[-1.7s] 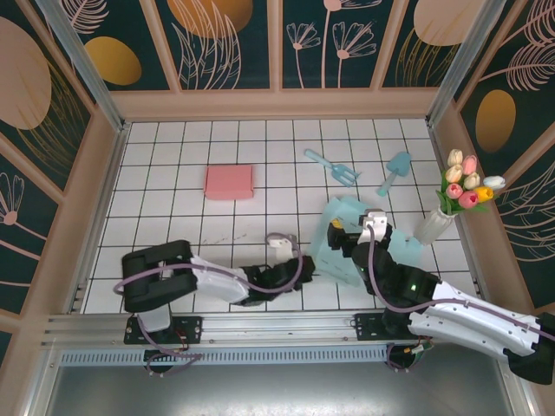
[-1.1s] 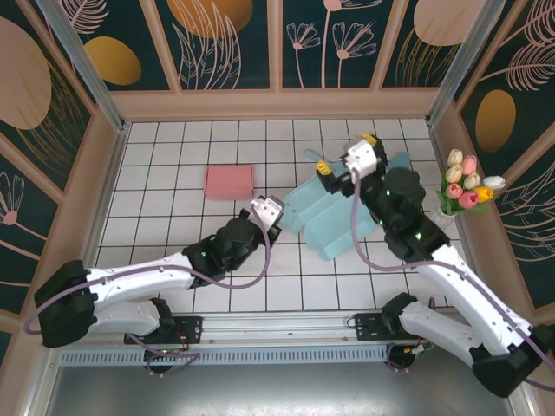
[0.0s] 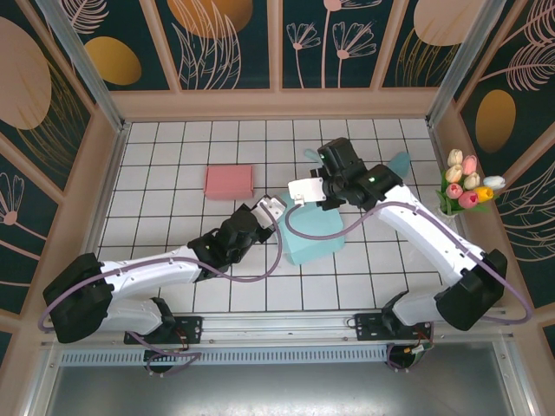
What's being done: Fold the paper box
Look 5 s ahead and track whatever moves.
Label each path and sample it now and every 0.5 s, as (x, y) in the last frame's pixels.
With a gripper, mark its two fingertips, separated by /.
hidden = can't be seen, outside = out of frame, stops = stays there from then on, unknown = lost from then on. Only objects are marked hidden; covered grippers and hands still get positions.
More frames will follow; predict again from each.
light blue paper box: (310, 222) (310, 223) (310, 223) (309, 224) (306, 226) (302, 229) (300, 232) (299, 232) (298, 232) (299, 231) (299, 236)
robot's left gripper: (270, 202)/(271, 202) (271, 203)/(272, 203) (262, 196)/(272, 202) (282, 211)/(291, 214) (271, 205)/(279, 205) (257, 195)/(264, 195) (272, 190)/(277, 191) (254, 204)/(260, 204) (253, 217)/(257, 217) (275, 213)/(278, 213) (261, 212)/(265, 212)
robot's right gripper: (317, 193)/(315, 179) (317, 191)/(315, 184) (319, 185)/(319, 184) (328, 190)/(328, 189) (327, 192)/(327, 192) (320, 197)/(320, 197) stops

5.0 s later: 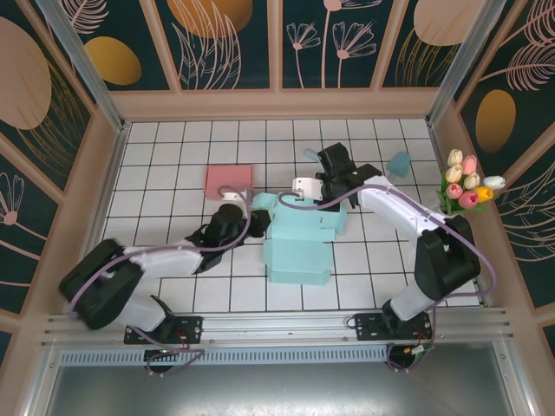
light blue paper box: (299, 236) (295, 237) (292, 237) (291, 233) (293, 231) (295, 231) (296, 231) (297, 231) (297, 231) (288, 229) (286, 229)
robot's left gripper: (266, 213)/(269, 213) (220, 227)/(228, 228) (220, 231)/(229, 231) (227, 232)/(238, 234) (241, 228)/(252, 232) (244, 226)/(255, 230) (261, 221)/(267, 224) (261, 216)/(270, 219) (261, 206)/(270, 207) (249, 204)/(253, 204) (244, 205)/(255, 205)
robot's right gripper: (316, 197)/(316, 197) (305, 198)/(305, 198) (298, 201)/(298, 201) (298, 198)/(298, 198) (297, 197)/(297, 197) (297, 197)/(297, 197) (298, 197)/(298, 197) (299, 196)/(299, 196) (299, 195)/(299, 195) (292, 196)/(292, 196) (292, 195)/(292, 195)

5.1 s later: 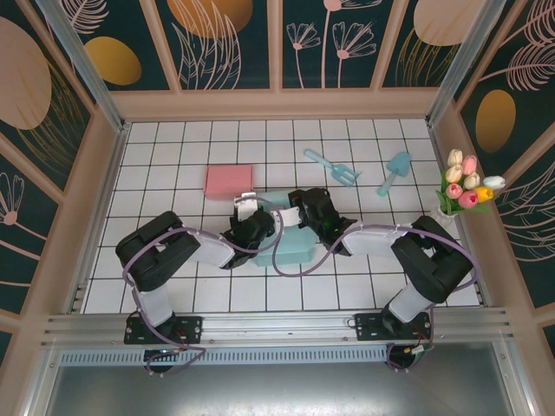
light blue paper box: (286, 229) (284, 227) (283, 228) (284, 230) (287, 228) (280, 232) (272, 235) (266, 235) stops
robot's left gripper: (244, 207)/(254, 207) (251, 206)/(256, 206) (243, 211)/(253, 209) (235, 213)/(248, 212) (238, 213)/(251, 213) (252, 209)/(262, 210) (247, 207)/(249, 207) (234, 209)/(236, 209) stops
robot's right gripper: (292, 195)/(292, 195) (294, 193)/(294, 193) (291, 194)/(291, 194) (295, 199)/(295, 199) (297, 199)/(297, 199) (295, 199)/(295, 199) (288, 201)/(289, 185) (284, 185)/(300, 179) (272, 196)/(288, 193) (270, 194)/(286, 192) (262, 198)/(275, 197)

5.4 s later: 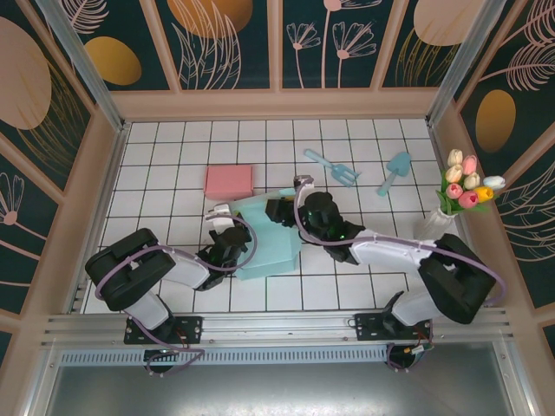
light blue paper box: (266, 234) (268, 233) (268, 234) (265, 237) (265, 237) (263, 240) (265, 245) (265, 246) (265, 243) (265, 239) (264, 232)
robot's right gripper: (268, 201)/(281, 200) (292, 211)/(307, 210) (281, 216)/(295, 214) (268, 220)/(282, 218) (272, 223)/(288, 218) (310, 216)/(328, 213) (305, 226)/(319, 221) (295, 233)/(305, 227) (284, 229)/(294, 224) (281, 219)/(290, 216) (289, 208)/(295, 206)

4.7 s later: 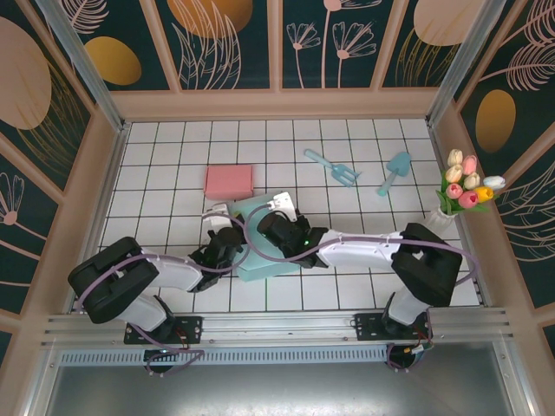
light blue paper box: (265, 237) (264, 229) (267, 233) (269, 235) (271, 236) (273, 240) (275, 244) (262, 245) (246, 239) (246, 238) (253, 231)
robot's left gripper: (236, 214)/(238, 214) (237, 212)/(239, 211) (240, 217)/(242, 216) (236, 214)/(238, 213) (238, 214)/(240, 214) (247, 213)/(248, 213) (261, 208)/(263, 209) (273, 218)/(274, 220) (284, 209)/(283, 210) (285, 222)/(280, 227) (293, 202)/(287, 219)
robot's right gripper: (283, 215)/(291, 212) (291, 200)/(296, 199) (295, 216)/(304, 213) (279, 210)/(297, 204) (287, 208)/(306, 203) (316, 208)/(337, 204) (331, 226)/(351, 218) (349, 224)/(367, 217) stops

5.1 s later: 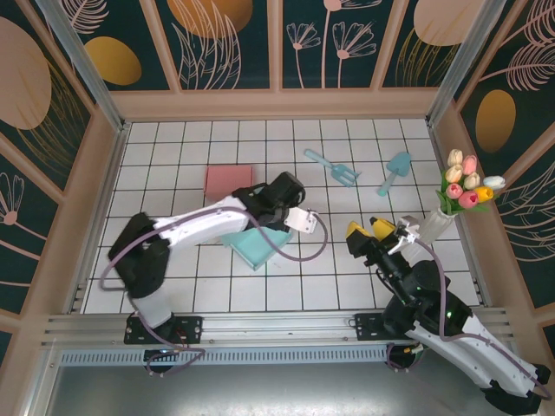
light blue paper box: (254, 230) (256, 227) (256, 227) (256, 227) (259, 222) (267, 220) (278, 228) (281, 232) (277, 232) (271, 228) (266, 235)
robot's left gripper: (293, 203)/(287, 220) (234, 171)/(269, 183) (197, 232)/(224, 225) (209, 239)/(232, 232) (218, 234)/(231, 232) (230, 223)/(230, 223) (247, 222)/(247, 222) (250, 223)/(251, 224) (248, 220)/(249, 221) (247, 207)/(248, 207) (250, 212)/(251, 212)
robot's right gripper: (351, 223)/(371, 219) (349, 224)/(369, 220) (333, 226)/(355, 220) (309, 238)/(329, 229) (303, 241)/(324, 230) (290, 224)/(312, 205) (326, 185)/(342, 158) (321, 204)/(328, 179) (307, 216)/(309, 195) (297, 223)/(297, 209) (289, 238)/(288, 225)

